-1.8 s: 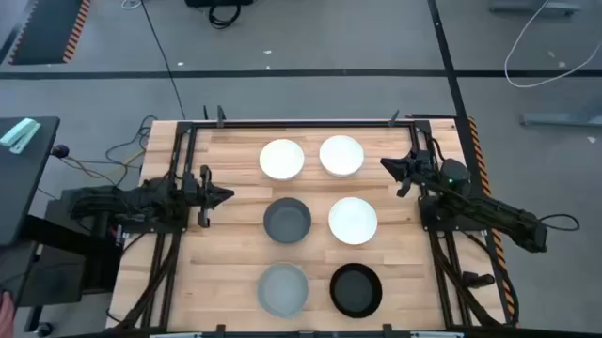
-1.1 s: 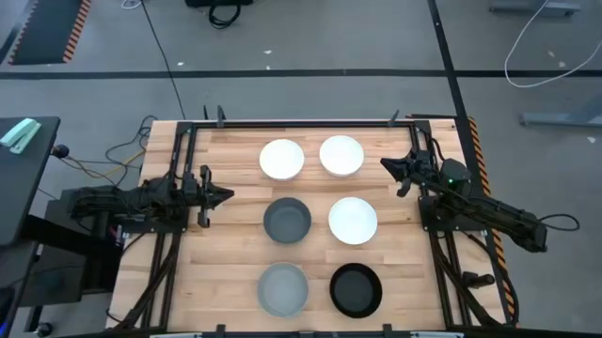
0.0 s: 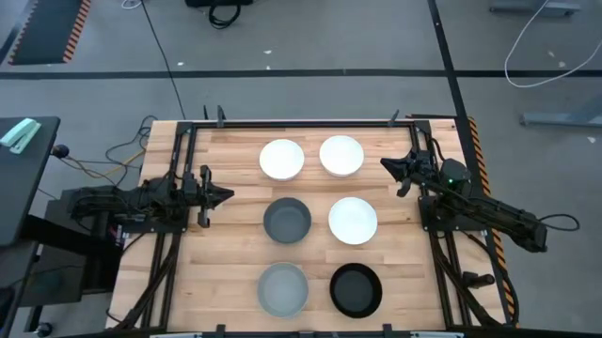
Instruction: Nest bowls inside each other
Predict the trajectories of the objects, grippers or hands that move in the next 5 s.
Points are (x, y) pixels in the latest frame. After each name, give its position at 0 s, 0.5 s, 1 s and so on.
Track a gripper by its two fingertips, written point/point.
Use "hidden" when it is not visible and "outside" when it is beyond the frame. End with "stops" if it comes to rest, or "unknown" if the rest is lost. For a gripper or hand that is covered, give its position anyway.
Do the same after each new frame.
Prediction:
robot's left gripper: (235, 192)/(235, 194) (232, 189)/(232, 191) (210, 162)/(210, 163) (206, 157)/(206, 157) (211, 161)/(211, 162) (208, 153)/(209, 154) (214, 153)/(216, 156) (222, 155)/(225, 158) stops
robot's right gripper: (380, 160)/(381, 159) (380, 160)/(381, 159) (382, 158)/(382, 157) (399, 145)/(398, 144) (398, 133)/(398, 132) (380, 137)/(381, 137) (369, 144)/(373, 142) (362, 149)/(367, 147) (360, 149)/(365, 147) (351, 150)/(356, 149) (352, 151)/(352, 151)

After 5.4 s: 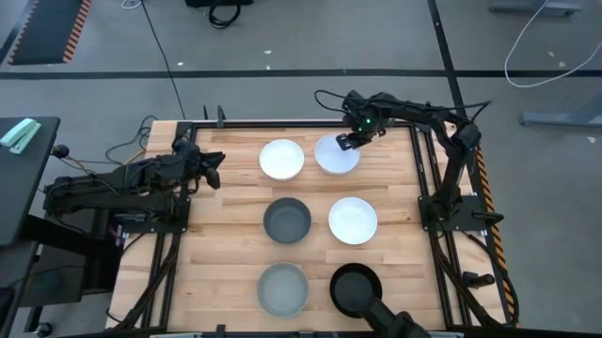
white bowl: (337, 154) (347, 179) (356, 200) (356, 207) (356, 214) (351, 215) (344, 214) stops
robot's right gripper: (353, 148)/(353, 148) (373, 155)/(373, 155) (372, 194)/(372, 194) (356, 201)/(356, 201) (372, 200)/(372, 200) (364, 211)/(364, 211) (355, 205)/(355, 205) (359, 201)/(359, 201) (362, 200)/(362, 200) (360, 205)/(363, 203) (357, 196)/(362, 192)

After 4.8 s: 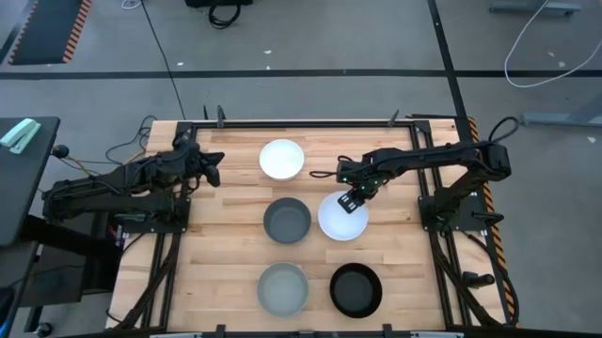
robot's left gripper: (224, 153)/(225, 154) (233, 156)/(233, 157) (252, 144)/(252, 145) (276, 141)/(276, 142) (270, 146)/(271, 148) (262, 142)/(267, 144) (264, 146)/(268, 149) (265, 152)/(270, 154) (268, 146)/(273, 149) (265, 144)/(270, 147) (261, 145)/(266, 147)
robot's right gripper: (354, 203)/(359, 199) (357, 189)/(362, 185) (358, 191)/(361, 188) (371, 200)/(374, 196) (383, 207)/(385, 203) (381, 217)/(383, 212) stops

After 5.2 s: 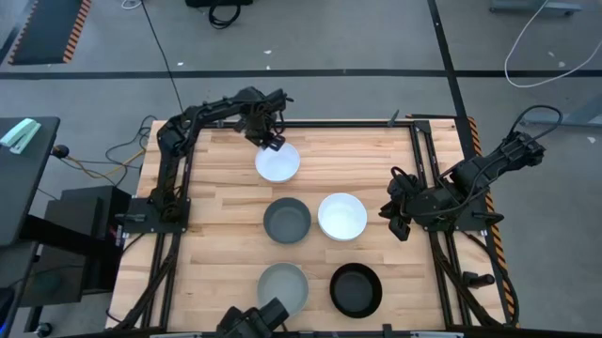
white bowl: (277, 161) (279, 163) (281, 165) (286, 163) (291, 175) (295, 198) (296, 212) (296, 223) (297, 203) (294, 197) (283, 200)
robot's left gripper: (260, 146)/(265, 149) (260, 151)/(265, 153) (266, 155)/(267, 155) (264, 153)/(264, 153) (276, 146)/(276, 146) (283, 176)/(283, 176) (285, 192)/(285, 192) (285, 197)/(285, 197) (284, 183)/(284, 183) (281, 177)/(281, 177) (268, 177)/(268, 177)
robot's right gripper: (380, 215)/(382, 210) (380, 214)/(382, 210) (379, 212)/(381, 208) (381, 217)/(382, 212) (385, 224)/(386, 219) (388, 228)/(389, 223) (387, 227)/(388, 222) (390, 230)/(391, 225) (392, 232)/(393, 227) (391, 228)/(392, 223) (390, 225)/(391, 221)

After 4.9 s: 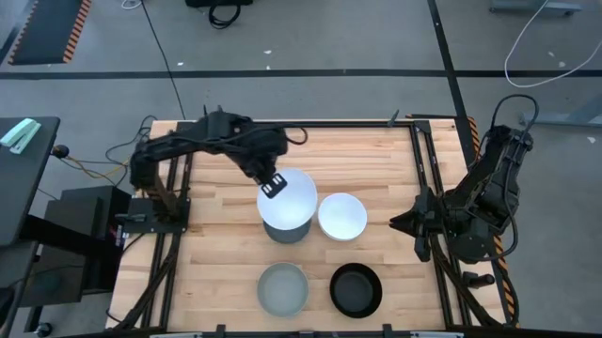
white bowl: (287, 199) (273, 204) (275, 214) (282, 214) (283, 218) stops
robot's left gripper: (271, 178)/(271, 178) (247, 186)/(247, 186) (258, 197)/(258, 197) (267, 199)/(268, 199) (269, 204)/(269, 204) (274, 199)/(276, 201) (276, 193)/(278, 195) (277, 202)/(277, 202) (279, 196)/(280, 197) (283, 189)/(284, 190) (273, 180)/(273, 180)
robot's right gripper: (390, 225)/(391, 221) (390, 226)/(390, 221) (389, 224)/(390, 219) (386, 220)/(388, 216) (386, 220)/(388, 216) (386, 220)/(388, 216) (387, 222)/(388, 218) (385, 225)/(386, 221) (385, 230)/(387, 226) (390, 227)/(392, 223) (386, 212)/(388, 208)

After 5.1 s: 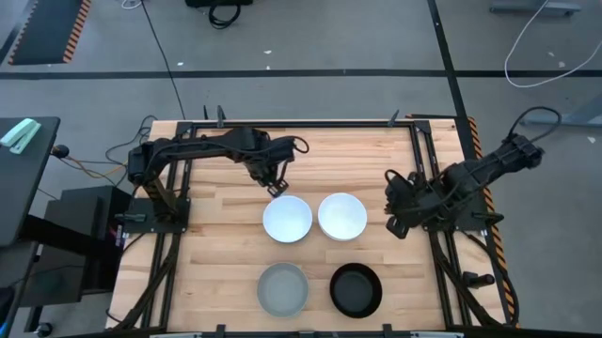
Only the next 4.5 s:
robot's left gripper: (267, 180)/(268, 181) (252, 179)/(253, 180) (240, 179)/(240, 179) (237, 186)/(237, 186) (241, 189)/(242, 190) stops
robot's right gripper: (385, 210)/(387, 207) (372, 216)/(374, 212) (363, 201)/(364, 198) (359, 202)/(361, 199) (357, 207)/(359, 204) (359, 205)/(361, 202) (362, 204)/(364, 201) (360, 205)/(362, 202) (353, 210)/(355, 208) (352, 210)/(353, 209)

